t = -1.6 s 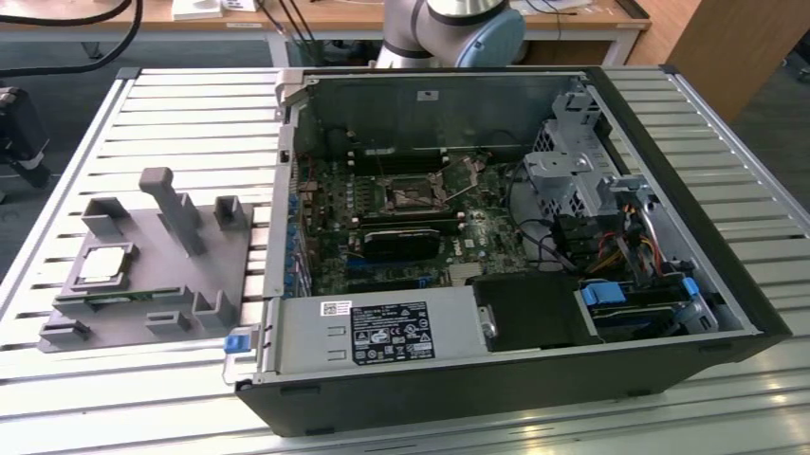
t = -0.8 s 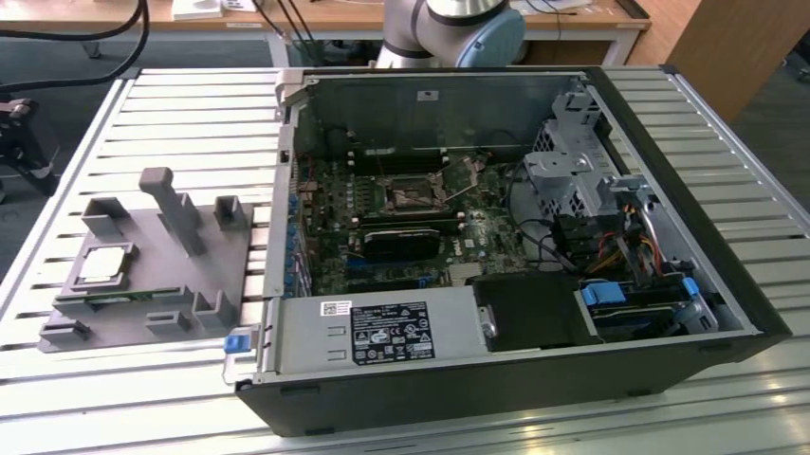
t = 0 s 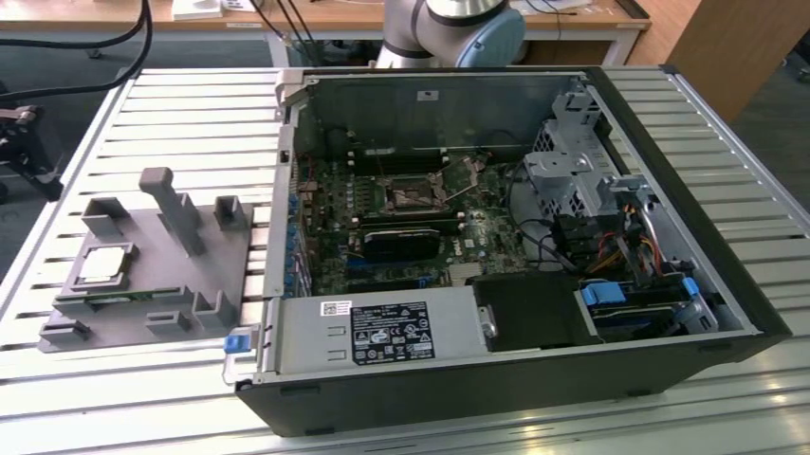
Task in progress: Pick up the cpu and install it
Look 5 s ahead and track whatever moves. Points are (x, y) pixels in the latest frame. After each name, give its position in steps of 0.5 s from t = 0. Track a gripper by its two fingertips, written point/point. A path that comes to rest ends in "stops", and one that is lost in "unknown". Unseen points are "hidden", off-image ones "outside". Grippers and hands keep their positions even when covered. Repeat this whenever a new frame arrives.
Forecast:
gripper: (63, 212)/(12, 216) (65, 214)/(15, 218) (67, 216)/(17, 220) (71, 220)/(21, 224) (74, 224)/(25, 228) (77, 225)/(27, 232) (81, 228)/(30, 236) (87, 232)/(32, 240) (90, 236)/(36, 242) stops

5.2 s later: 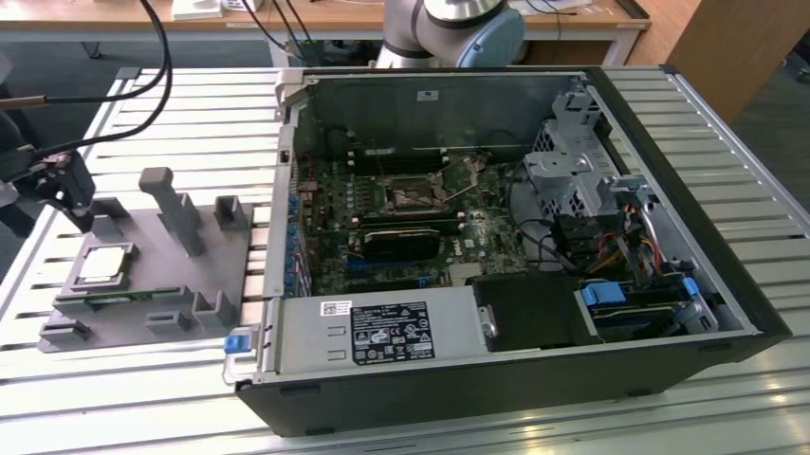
gripper: (93, 241)/(40, 246) (94, 243)/(42, 246) (96, 244)/(44, 247) (99, 246)/(47, 249) (104, 250)/(53, 253) (107, 253)/(56, 256) (108, 254)/(58, 257) (110, 256)/(60, 259) (112, 258)/(63, 261) (117, 261)/(68, 264) (120, 263)/(72, 266)

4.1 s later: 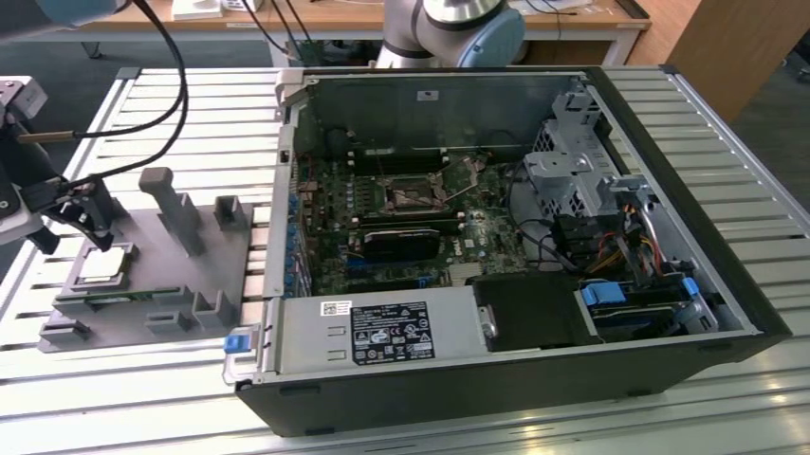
gripper: (113, 259)/(64, 262) (118, 262)/(69, 264) (120, 263)/(72, 266) (121, 264)/(73, 267) (126, 266)/(78, 268) (129, 269)/(82, 272) (129, 272)/(83, 275) stops

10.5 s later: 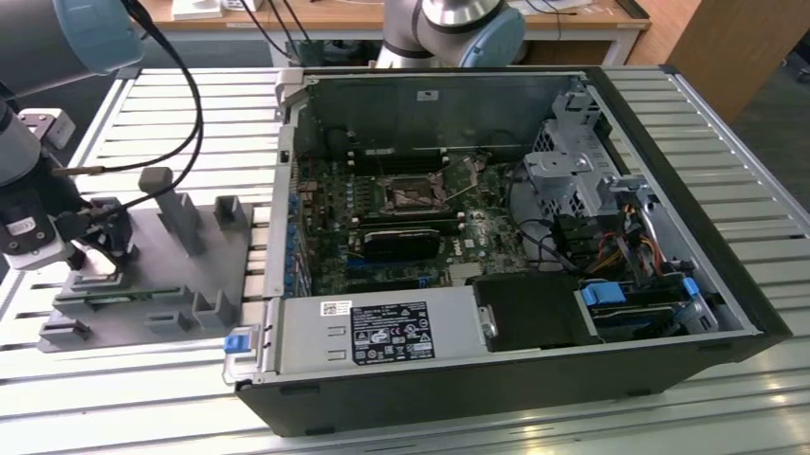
silver square CPU: (101, 262) (93, 254) (87, 248) (81, 241) (77, 238) (74, 235) (70, 231) (66, 228) (63, 225) (60, 222) (57, 220)
gripper: (125, 273)/(88, 275) (119, 267)/(82, 269) (113, 261)/(75, 262) (107, 255)/(68, 256) (104, 251)/(65, 252) (102, 247)/(62, 249) (99, 244)/(58, 245) (97, 242)/(56, 243) (94, 239)/(53, 240) (92, 237)/(50, 238) (90, 235)/(48, 236)

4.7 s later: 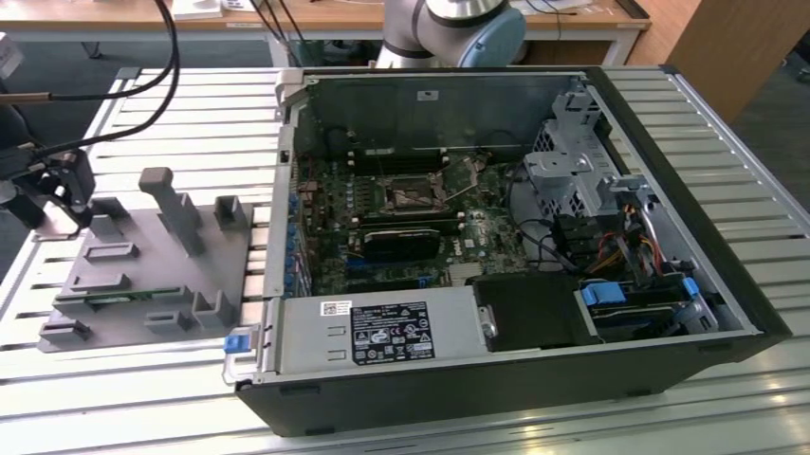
silver square CPU: (58, 221) (56, 219) (54, 217) (51, 215) (49, 213) (47, 211) (43, 207) (39, 202) (35, 198) (32, 195) (29, 192)
gripper: (91, 236)/(49, 237) (89, 234)/(47, 235) (88, 233)/(46, 234) (87, 231)/(44, 232) (85, 229)/(42, 230) (82, 226)/(39, 227) (79, 222)/(35, 223) (75, 218)/(31, 219) (72, 215)/(27, 216) stops

